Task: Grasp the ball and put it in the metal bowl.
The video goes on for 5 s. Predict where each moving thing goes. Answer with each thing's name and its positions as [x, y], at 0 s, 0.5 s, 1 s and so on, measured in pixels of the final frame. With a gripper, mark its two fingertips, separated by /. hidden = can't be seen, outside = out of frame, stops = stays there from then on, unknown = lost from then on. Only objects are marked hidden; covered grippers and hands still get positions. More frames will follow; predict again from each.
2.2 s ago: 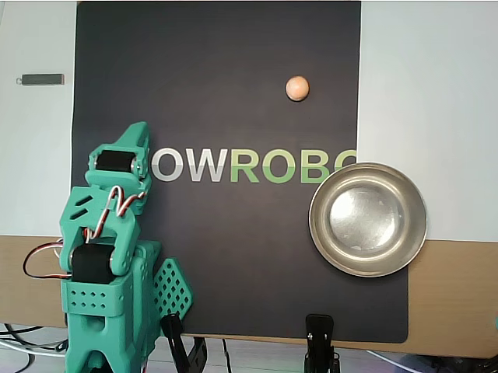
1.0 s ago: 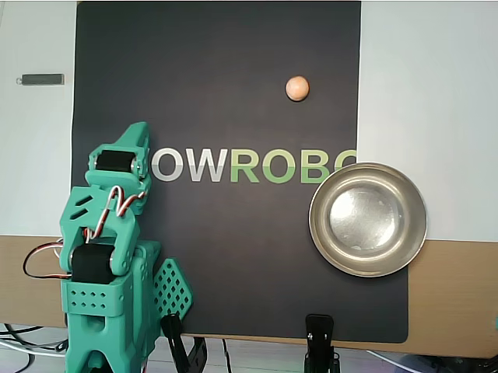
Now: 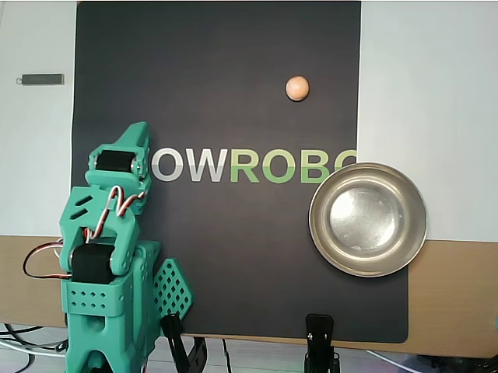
teal robot gripper: [140, 123]/[144, 127] [140, 123]/[144, 127] [139, 122]/[143, 126] [132, 114]/[136, 120] [124, 101]/[128, 108] [148, 88]/[149, 96] [187, 82]/[186, 90] [218, 84]/[216, 91] [245, 87]/[242, 94] [267, 87]/[263, 94] [280, 85]/[276, 91]

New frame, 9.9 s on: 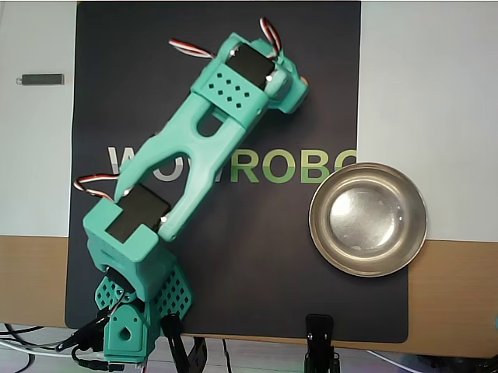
teal robot gripper: [272, 79]/[281, 83] [272, 80]/[282, 81] [270, 78]/[279, 78] [267, 77]/[279, 77] [268, 78]/[287, 78] [273, 86]/[296, 87] [274, 85]/[301, 86] [277, 82]/[308, 83] [273, 82]/[305, 84] [272, 82]/[304, 84] [281, 86]/[314, 89]

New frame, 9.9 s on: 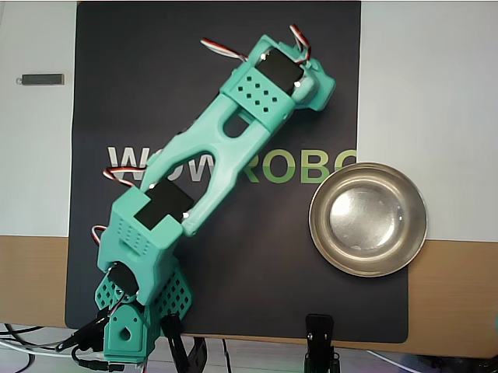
teal robot gripper: [280, 85]/[310, 88] [284, 85]/[310, 88] [286, 87]/[309, 89] [284, 89]/[308, 92] [284, 90]/[307, 94] [282, 90]/[306, 94] [275, 95]/[300, 99] [264, 108]/[290, 112] [277, 136]/[303, 144] [296, 165]/[321, 176] [320, 196]/[341, 213]

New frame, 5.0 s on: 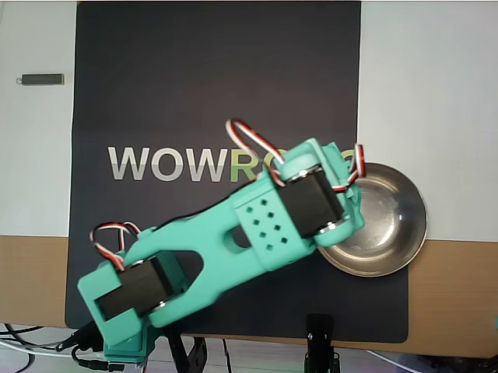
teal robot gripper: [320, 196]/[341, 213] [340, 213]/[356, 232] [352, 209]/[366, 228] [353, 209]/[367, 229] [358, 208]/[367, 230] [360, 208]/[366, 231] [366, 206]/[368, 232] [376, 203]/[372, 233] [384, 200]/[375, 234] stops

